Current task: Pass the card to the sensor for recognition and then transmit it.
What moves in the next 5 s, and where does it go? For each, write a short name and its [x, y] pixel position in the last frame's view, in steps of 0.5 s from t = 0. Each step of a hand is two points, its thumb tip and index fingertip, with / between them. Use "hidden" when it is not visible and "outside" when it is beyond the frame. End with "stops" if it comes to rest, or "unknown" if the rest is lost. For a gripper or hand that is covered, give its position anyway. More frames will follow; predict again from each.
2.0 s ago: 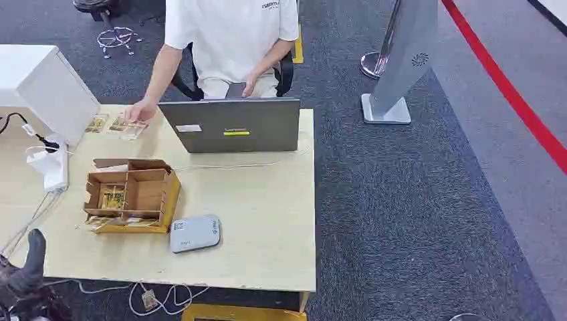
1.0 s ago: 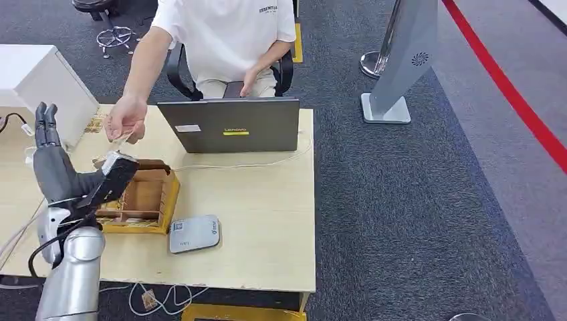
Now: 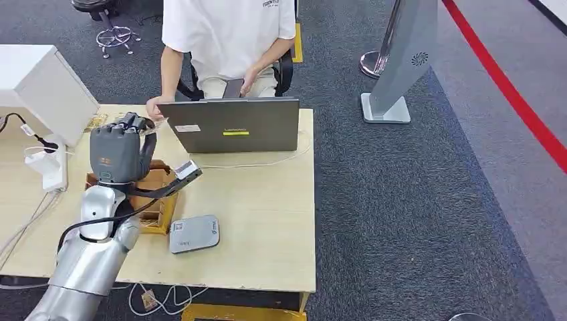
small printed card: [150, 128] [181, 170] [196, 193] [200, 204] [203, 212] [197, 231] hidden [152, 74] [145, 68] [140, 63] hidden
five-fingered robot hand: [152, 133]/[149, 123] [182, 175]/[181, 166] [198, 197]/[198, 188] [203, 207]/[204, 197] [205, 215]/[206, 206] [202, 235]/[202, 226] [201, 223]/[200, 214] [168, 127]/[165, 117] [147, 76]/[142, 62] [148, 89]/[143, 49] [165, 144]/[156, 92]
human hand on the left: [157, 116]/[152, 119] [159, 119]/[153, 121] [160, 120]/[154, 123] [160, 121]/[155, 123] [160, 121]/[155, 123] [161, 120]/[155, 123] [154, 120]/[149, 123] [138, 84]/[131, 88] [134, 62]/[125, 66] [137, 87]/[130, 89] [140, 127]/[133, 127]

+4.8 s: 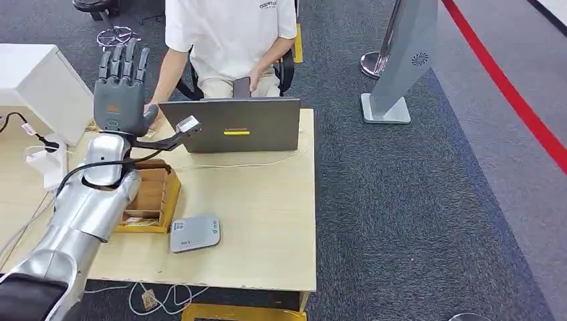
five-fingered robot hand: [155, 107]/[146, 50] [179, 200]/[170, 155] [158, 232]/[153, 184] [141, 250]/[138, 200] [133, 244]/[130, 195] [132, 237]/[129, 190] [135, 230]/[133, 184] [135, 231]/[133, 184] [135, 232]/[134, 185] [136, 232]/[136, 192] [134, 228]/[136, 214]

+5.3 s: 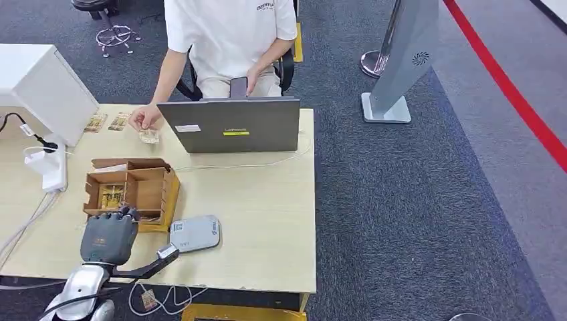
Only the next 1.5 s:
yellow printed card: [142, 220] [167, 206] [158, 168] [99, 75]
five-fingered robot hand: [134, 226]/[136, 216] [161, 212]/[162, 203] [147, 174]/[147, 165] [89, 82]/[89, 71]
human hand on the left: [144, 128]/[138, 129] [144, 126]/[140, 130] [123, 112]/[116, 118] [97, 63]/[92, 70]

